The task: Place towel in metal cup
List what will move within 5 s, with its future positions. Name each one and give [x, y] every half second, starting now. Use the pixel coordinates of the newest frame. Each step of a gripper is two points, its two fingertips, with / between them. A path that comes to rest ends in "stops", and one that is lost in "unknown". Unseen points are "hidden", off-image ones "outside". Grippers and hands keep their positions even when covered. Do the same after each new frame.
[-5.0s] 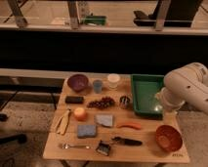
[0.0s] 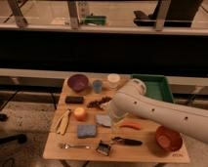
robot's right gripper: [114, 128]/[101, 106] [111, 128]/[99, 106] [112, 127]/[99, 106] [111, 127]/[99, 107] [111, 128]/[99, 109] [112, 128]/[100, 109] [112, 130]/[101, 111] [109, 129]/[98, 110] [112, 130]/[101, 111] [112, 130]/[102, 113] [110, 130]/[99, 111]

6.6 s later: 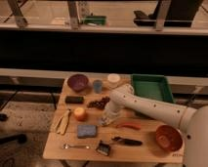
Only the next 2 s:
light grey towel: [104, 121] [104, 116] [105, 109] [110, 98] [112, 98]
robot's right gripper: [105, 120]/[104, 119] [105, 118]/[104, 117] [107, 108]/[106, 107] [112, 97]/[112, 96] [115, 97]/[114, 96]

